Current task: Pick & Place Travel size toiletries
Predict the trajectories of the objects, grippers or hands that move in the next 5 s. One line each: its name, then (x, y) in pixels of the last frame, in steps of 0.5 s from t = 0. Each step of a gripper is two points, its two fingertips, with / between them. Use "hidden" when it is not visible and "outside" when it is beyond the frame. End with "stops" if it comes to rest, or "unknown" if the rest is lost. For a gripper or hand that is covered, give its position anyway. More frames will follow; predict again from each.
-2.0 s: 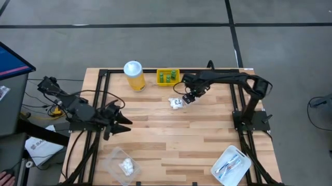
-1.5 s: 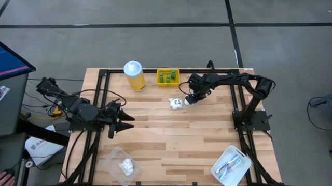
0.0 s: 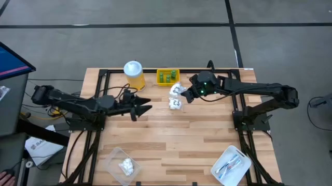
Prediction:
white crumpled packet with dark print: (177, 90) (173, 85) (173, 87) (172, 89) (173, 91) (173, 95) (154, 122) (135, 149) (123, 163) (117, 167) (117, 168)
robot's left gripper: (150, 100)/(151, 105) (158, 95)/(158, 97) (164, 92)/(164, 94) (166, 92)/(166, 93) (166, 92)/(166, 92) (166, 96)/(166, 96) (163, 107)/(163, 107) (131, 145)/(131, 145) (117, 168)/(117, 168) (115, 169)/(114, 173) (120, 159)/(118, 163)
robot's right gripper: (181, 94)/(181, 94) (177, 89)/(177, 89) (176, 92)/(176, 92) (176, 94)/(176, 94) (176, 96)/(176, 96) (176, 100)/(176, 99) (182, 111)/(182, 108) (183, 114)/(183, 111) (182, 114)/(183, 111) (181, 112)/(183, 108) (179, 115)/(183, 112)

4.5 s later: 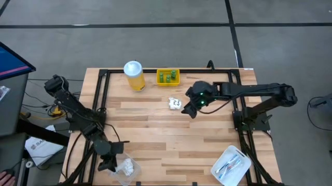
white crumpled packet with dark print: (175, 103) (175, 103) (175, 103) (175, 104) (174, 106) (164, 107) (160, 107) (160, 106) (161, 106) (158, 115) (138, 148)
robot's left gripper: (115, 169)/(114, 173) (120, 159)/(118, 163) (136, 118)/(134, 121) (140, 108)/(140, 112) (143, 109)/(143, 113) (147, 108)/(148, 112) (152, 105)/(152, 108) (156, 106)/(157, 109) (157, 104)/(157, 104) (157, 107)/(157, 107) (134, 148)/(133, 148)
robot's right gripper: (181, 112)/(183, 108) (179, 115)/(183, 112) (180, 106)/(184, 104) (179, 111)/(183, 109) (181, 109)/(182, 109) (172, 108)/(172, 108) (169, 109)/(169, 109) (169, 108)/(169, 108) (169, 109)/(169, 109) (170, 113)/(171, 111) (184, 124)/(186, 120)

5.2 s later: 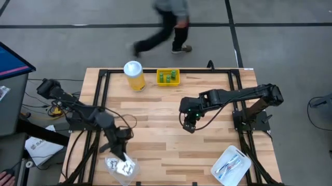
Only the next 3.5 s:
robot's left gripper: (126, 160)/(125, 160) (120, 162)/(119, 163) (119, 161)/(117, 165) (121, 150)/(119, 153) (112, 122)/(112, 122) (107, 108)/(107, 108) (108, 103)/(108, 103) (122, 117)/(122, 117)
robot's right gripper: (184, 124)/(185, 120) (183, 123)/(185, 120) (183, 123)/(185, 120) (178, 117)/(179, 113) (192, 82)/(192, 80) (207, 72)/(207, 71) (204, 77)/(204, 77) (207, 83)/(207, 83)

